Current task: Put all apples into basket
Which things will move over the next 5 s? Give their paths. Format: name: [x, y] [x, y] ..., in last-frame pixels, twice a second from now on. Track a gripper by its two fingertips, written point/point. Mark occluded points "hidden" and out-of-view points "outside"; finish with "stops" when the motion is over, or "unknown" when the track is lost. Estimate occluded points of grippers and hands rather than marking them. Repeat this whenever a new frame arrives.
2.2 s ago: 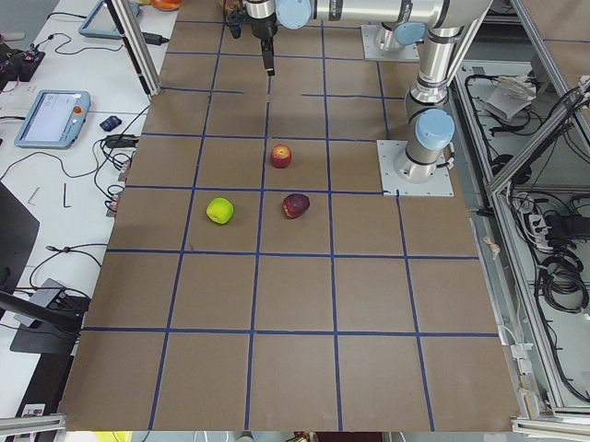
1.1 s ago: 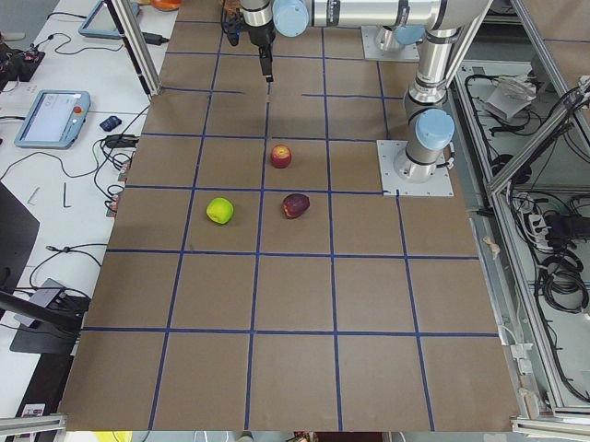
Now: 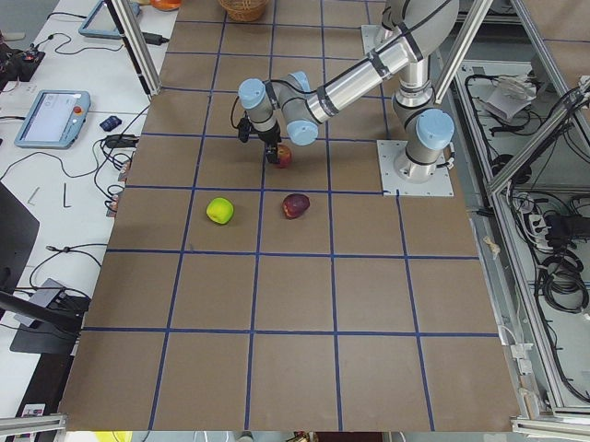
red-yellow apple: [281, 157] [281, 133] [281, 110] [282, 89] [286, 81] [284, 83] stops
dark red apple: [296, 205] [296, 205] [296, 205] [296, 205] [296, 205] [296, 205] [296, 205] [296, 205] [296, 205] [293, 199] [290, 193]
robot's left gripper: [279, 164]/[281, 144] [284, 166]/[285, 149] [282, 132]/[283, 118] [288, 88]/[289, 75] [287, 88]/[289, 74] [280, 85]/[282, 68] [274, 129]/[276, 111] [291, 197]/[294, 174] [298, 216]/[299, 192] [292, 220]/[291, 196] [289, 215]/[290, 195]
robot's right gripper: outside outside outside outside outside outside outside outside [279, 22]/[279, 11] [276, 63]/[274, 49] [280, 80]/[278, 65]

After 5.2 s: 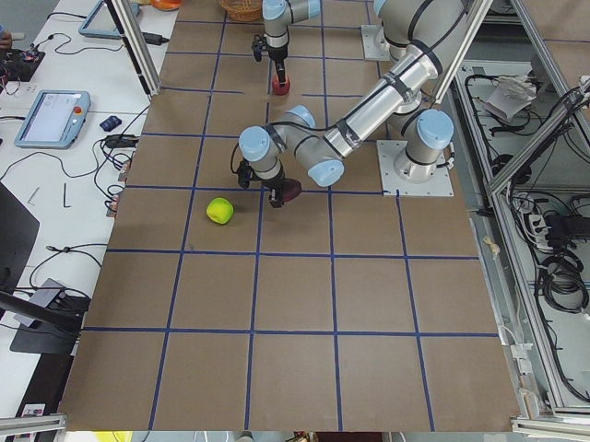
red-yellow apple: [281, 85] [281, 85] [281, 85] hidden hidden hidden hidden [241, 3] stops
dark red apple: [289, 191] [282, 151] [279, 119] [283, 102] [288, 85] stops
robot's left gripper: [283, 206]/[284, 186] [269, 150]/[270, 132] [274, 129]/[273, 112] [276, 103]/[275, 88] [283, 91]/[283, 77] [280, 91]/[280, 75] [258, 96]/[261, 78] [231, 134]/[243, 116] [217, 178]/[236, 161] [207, 210]/[227, 193] [212, 220]/[230, 203]
robot's right gripper: [282, 85]/[280, 70] [284, 92]/[282, 78] [279, 81]/[277, 69] [264, 33]/[265, 22] [261, 2]/outside outside outside outside [253, 16]/[253, 5] [269, 57]/[269, 44] [280, 83]/[278, 71]

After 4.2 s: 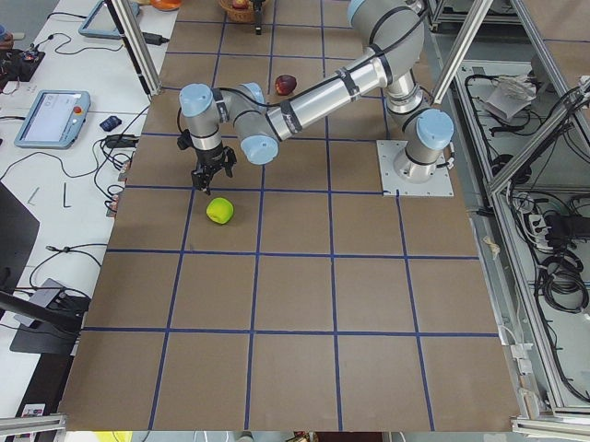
green apple: [219, 210] [220, 210] [221, 210] [222, 210] [237, 178] [250, 145] [263, 112] [274, 86] [282, 81] stops
robot's left gripper: [210, 193]/[230, 176] [209, 216]/[229, 199] [212, 221]/[231, 203] [217, 219]/[229, 204] [232, 192]/[241, 176] [255, 164]/[260, 147] [268, 123]/[270, 107] [277, 91]/[276, 77] [283, 88]/[282, 75] [265, 86]/[264, 68] [257, 103]/[262, 84]
robot's right gripper: [258, 32]/[258, 20] [276, 70]/[274, 58] [282, 87]/[280, 76] [287, 92]/[284, 81] [290, 96]/[287, 85] [290, 97]/[288, 88] [274, 70]/[274, 60] [255, 18]/[255, 9] outside outside outside

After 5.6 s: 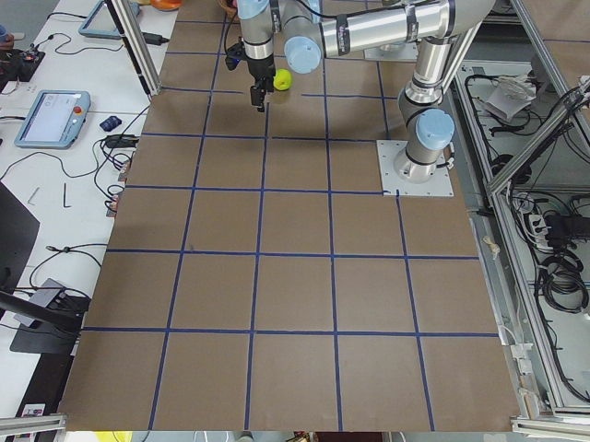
robot's left gripper: [261, 112]/[270, 94] [260, 91]/[267, 73] [263, 84]/[270, 67] [267, 85]/[273, 67] [266, 86]/[272, 68] [265, 86]/[271, 68] [265, 85]/[271, 67] [267, 82]/[273, 64] stops
robot's right gripper: [245, 3]/outside [253, 38]/[256, 26] [271, 72]/[272, 57] [280, 84]/[280, 70] [282, 85]/[282, 72] [267, 63]/[268, 52] [251, 4]/outside outside outside outside outside

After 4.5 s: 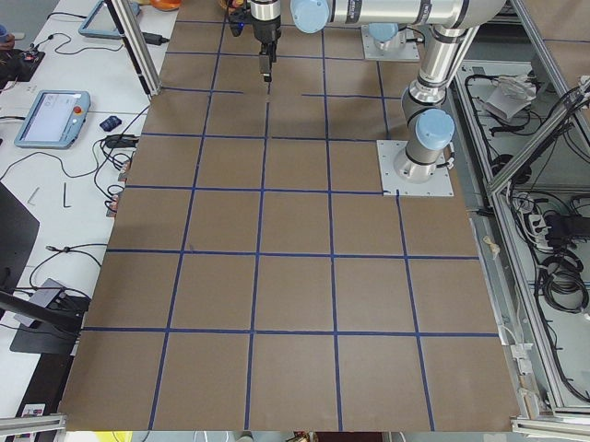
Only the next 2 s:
blue cup: [0, 33] [2, 31] [17, 26] [33, 21] [43, 18]

